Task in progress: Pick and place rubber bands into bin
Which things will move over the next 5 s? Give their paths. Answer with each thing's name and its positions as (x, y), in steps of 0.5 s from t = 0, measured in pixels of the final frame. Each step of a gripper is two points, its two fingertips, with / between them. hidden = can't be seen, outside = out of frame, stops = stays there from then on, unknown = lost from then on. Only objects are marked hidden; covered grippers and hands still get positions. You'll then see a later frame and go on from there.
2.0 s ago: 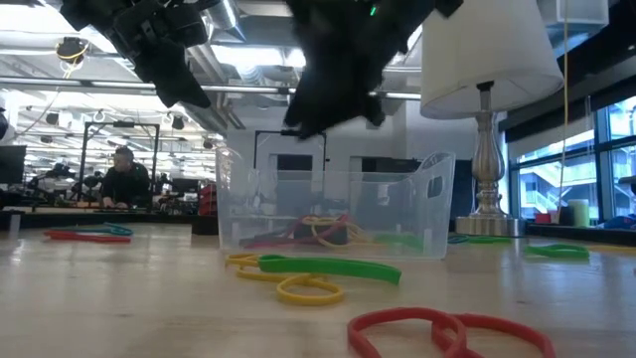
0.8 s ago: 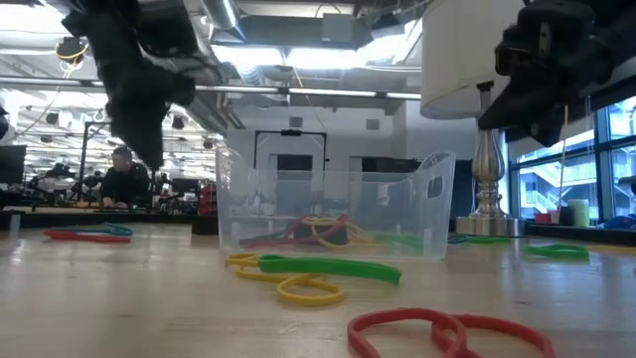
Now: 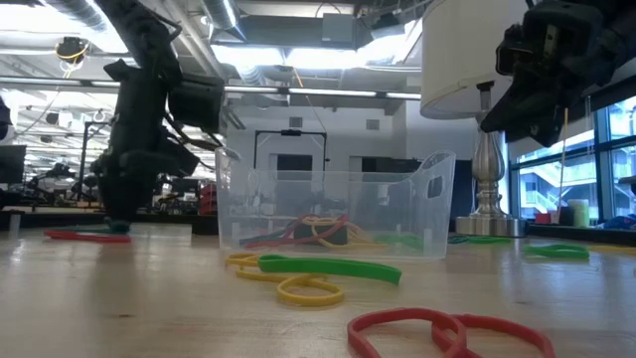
blue rubber band: (93, 229) (115, 186) (208, 157) (302, 127) (356, 145) (383, 195) (405, 235) stops
green rubber band: (556, 252) (556, 252) (556, 252) (556, 252) (556, 252) (556, 252) (556, 252) (556, 252) (556, 252) (556, 252) (552, 226)
robot's left gripper: (111, 237)/(115, 238) (121, 189)/(121, 189) (191, 120)/(191, 120) (303, 92)/(303, 92) (389, 154)/(389, 154) (390, 182)/(401, 178) (367, 118)/(372, 111) (298, 112)/(298, 112) (208, 98)/(208, 98) (183, 89)/(183, 89) (180, 90)/(180, 90)
robot's right gripper: (481, 127)/(481, 128) (496, 149)/(496, 150) (502, 160)/(502, 160) (505, 166)/(505, 166) (509, 166)/(509, 166) (511, 167)/(511, 167) (507, 163)/(507, 163) (500, 150)/(500, 150) (559, 210)/(563, 211) (555, 251)/(570, 250) (569, 236)/(570, 236)

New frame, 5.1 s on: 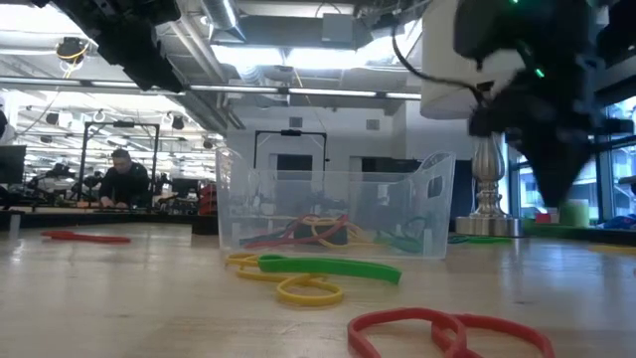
green rubber band: (552, 221) (408, 72) (315, 159) (302, 221) stops
wide black band: (212, 226) (212, 226) (212, 226) (212, 226) (212, 226) (212, 226) (212, 226) (221, 206) (237, 172) (295, 105) (287, 168)
robot's left gripper: (180, 90)/(180, 90) (181, 90)/(180, 90) (179, 89)/(179, 89) (177, 87)/(177, 87) (185, 88)/(185, 88) (197, 133)/(195, 128) (231, 185)/(236, 183) (218, 232)/(221, 232) (245, 179)/(245, 179) (306, 113)/(306, 113) (298, 178)/(299, 177)
robot's right gripper: (550, 207)/(551, 207) (404, 94)/(404, 94) (316, 157)/(316, 157) (311, 176)/(323, 179) (316, 130)/(326, 135) (387, 108)/(387, 109) (484, 135)/(484, 135) (497, 133)/(497, 134) stops

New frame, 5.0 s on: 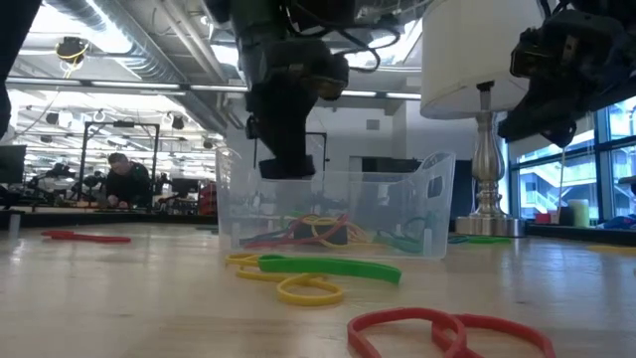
wide black band: (287, 168) (279, 216) (275, 235) stops
red rubber band: hidden hidden hidden hidden hidden hidden hidden hidden hidden (347, 134) (375, 213)
robot's left gripper: (298, 178)/(299, 177) (293, 164)/(298, 158) (261, 109)/(261, 109) (208, 113)/(208, 113) (188, 112)/(188, 112) (188, 112)/(188, 111) (198, 103)/(198, 103) stops
robot's right gripper: (498, 133)/(498, 134) (500, 133)/(500, 134) (510, 133)/(510, 133) (580, 127)/(580, 127) outside outside outside outside (459, 57)/(459, 57) (354, 128)/(354, 128) (391, 187)/(396, 188)

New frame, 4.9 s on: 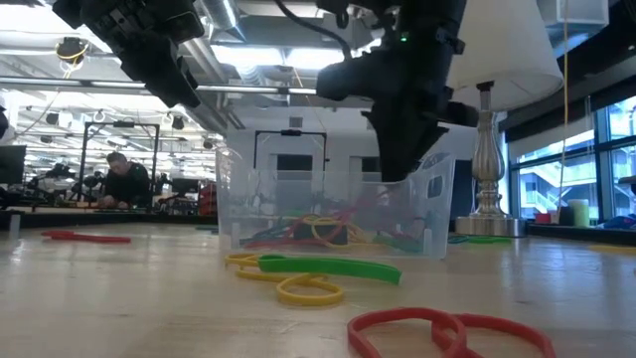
red rubber band: (375, 210) (379, 226) (380, 229) stops
yellow rubber band: (286, 279) (286, 279) (286, 279) (286, 279) (286, 279) (286, 279) (287, 281) (286, 274) (277, 235) (274, 196) (299, 124)
green rubber band: (330, 267) (330, 267) (330, 267) (330, 267) (330, 267) (330, 267) (328, 267) (328, 265) (331, 250) (344, 231) (344, 261)
robot's left gripper: (197, 104)/(197, 104) (197, 104)/(197, 104) (202, 107)/(201, 107) (219, 84)/(217, 79) (250, 52)/(244, 47) (252, 150)/(235, 148) (248, 242)/(231, 248) (236, 273)/(232, 274) (284, 148)/(284, 148) (261, 78)/(261, 78) (291, 11)/(291, 10)
robot's right gripper: (389, 189)/(391, 189) (386, 175)/(398, 176) (410, 95)/(410, 96) (501, 132)/(501, 132) (555, 131)/(555, 132) stops

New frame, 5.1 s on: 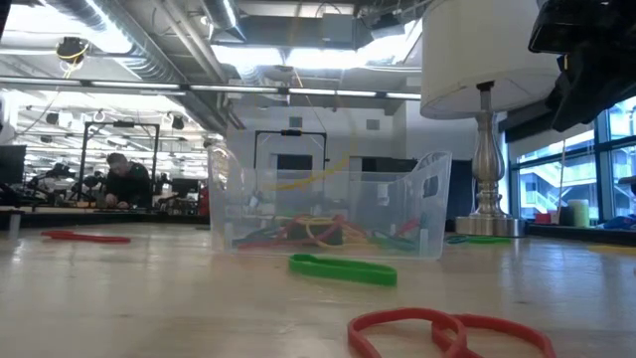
yellow rubber band: (305, 107) (322, 149) (364, 183) (369, 216) (362, 231) stops
robot's left gripper: (304, 1)/(304, 1) (325, 63)/(325, 63) (369, 130)/(369, 130) (347, 172)/(346, 172) (361, 120)/(363, 116) (299, 76)/(299, 76) (224, 96)/(224, 96) (211, 111)/(211, 111) stops
robot's right gripper: (558, 129)/(557, 129) (557, 127)/(556, 128) (553, 125)/(553, 126) (548, 125)/(547, 126) (542, 119)/(542, 119) (492, 91)/(492, 92) (369, 117)/(369, 117) (310, 179)/(319, 181) (321, 226)/(339, 227) (335, 241)/(336, 241) (328, 173)/(328, 173)

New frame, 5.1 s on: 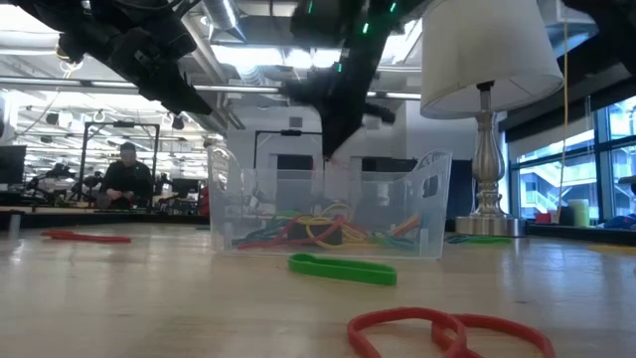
red rubber band: (329, 179) (328, 119) (289, 115) (278, 204) (280, 212) (281, 220) (282, 228) stops
robot's left gripper: (210, 110)/(210, 110) (208, 105)/(208, 105) (205, 96)/(205, 96) (204, 96)/(204, 96) (206, 97)/(206, 97) (223, 112)/(222, 109) (243, 190)/(248, 188) (234, 229)/(240, 229) (228, 237)/(230, 237) (226, 207)/(226, 207) (224, 215)/(226, 215)
robot's right gripper: (325, 153)/(325, 153) (332, 99)/(332, 99) (295, 103)/(295, 103) (283, 182)/(283, 182) (289, 157)/(307, 161) (393, 112)/(402, 112) (476, 143)/(479, 145) (486, 135)/(490, 139) stops

